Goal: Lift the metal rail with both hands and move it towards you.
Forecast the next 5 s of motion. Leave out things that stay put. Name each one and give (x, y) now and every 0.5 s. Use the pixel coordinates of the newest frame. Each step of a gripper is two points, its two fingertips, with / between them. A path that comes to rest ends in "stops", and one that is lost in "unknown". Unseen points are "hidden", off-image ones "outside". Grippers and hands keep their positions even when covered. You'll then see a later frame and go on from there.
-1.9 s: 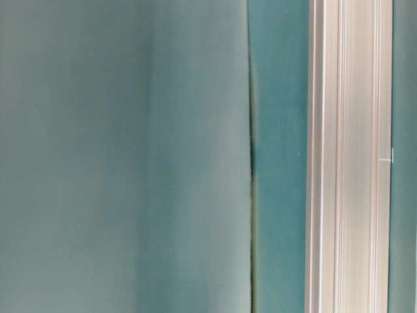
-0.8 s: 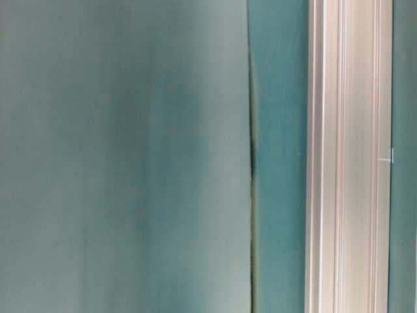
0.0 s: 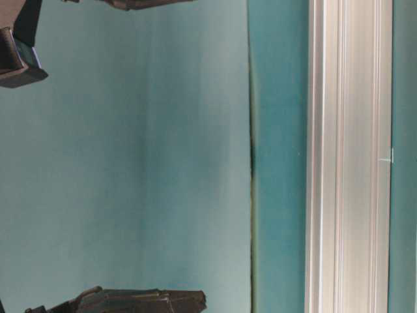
silver metal rail: (349, 158) (349, 158) (349, 158) (349, 158) (349, 158) (349, 158) (349, 158) (348, 159) (218, 159) (88, 157) hidden
left gripper: (204, 297)/(207, 303) (221, 303)/(225, 309) (252, 303)/(280, 312) (305, 296)/(352, 312) (325, 290)/(376, 312) (337, 294)/(378, 309) (341, 296)/(379, 308) (340, 299)/(378, 310) (204, 309)/(238, 312) (74, 312)/(101, 312) outside
right gripper: (207, 0)/(212, 0) (236, 1)/(239, 0) (255, 1)/(276, 0) (306, 2)/(344, 0) (331, 6)/(375, 0) (339, 3)/(376, 0) (341, 1)/(377, 0) (341, 0)/(376, 0) (244, 0)/(277, 0) outside outside

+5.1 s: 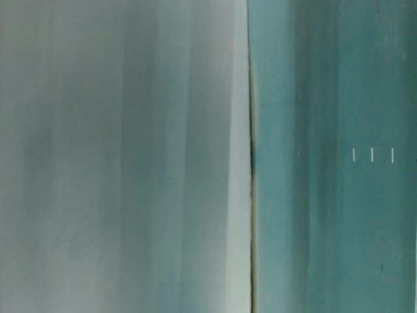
silver metal rail: hidden hidden hidden hidden (173, 155) (269, 159) (327, 163) (351, 161) (366, 160) (370, 159) (370, 158)
left gripper: outside outside outside outside (171, 309)/(202, 312) (264, 309)/(297, 312) (320, 311)/(354, 312) (343, 310)/(380, 312) (357, 310)/(396, 312) (360, 308)/(400, 312) (360, 307)/(401, 312)
right gripper: outside outside outside outside outside (252, 0)/(285, 0) (310, 0)/(345, 0) (334, 0)/(371, 0) (349, 0)/(387, 0) (353, 0)/(392, 0) (354, 0)/(394, 0)

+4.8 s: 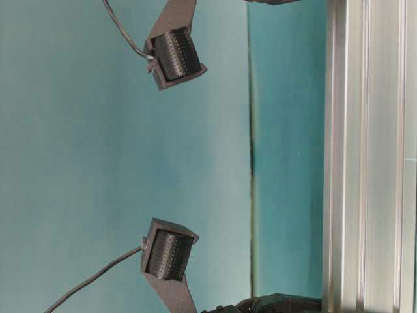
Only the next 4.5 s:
left gripper: (360, 307)/(401, 312) (360, 307)/(401, 312) (355, 302)/(408, 312) (352, 298)/(412, 312) (333, 298)/(383, 312) (255, 297)/(277, 312) (191, 303)/(199, 312) outside outside outside
right gripper: (354, 0)/(394, 0) (354, 0)/(394, 0) (353, 0)/(400, 0) (352, 0)/(404, 0) (332, 2)/(375, 0) (255, 6)/(278, 0) outside outside outside outside

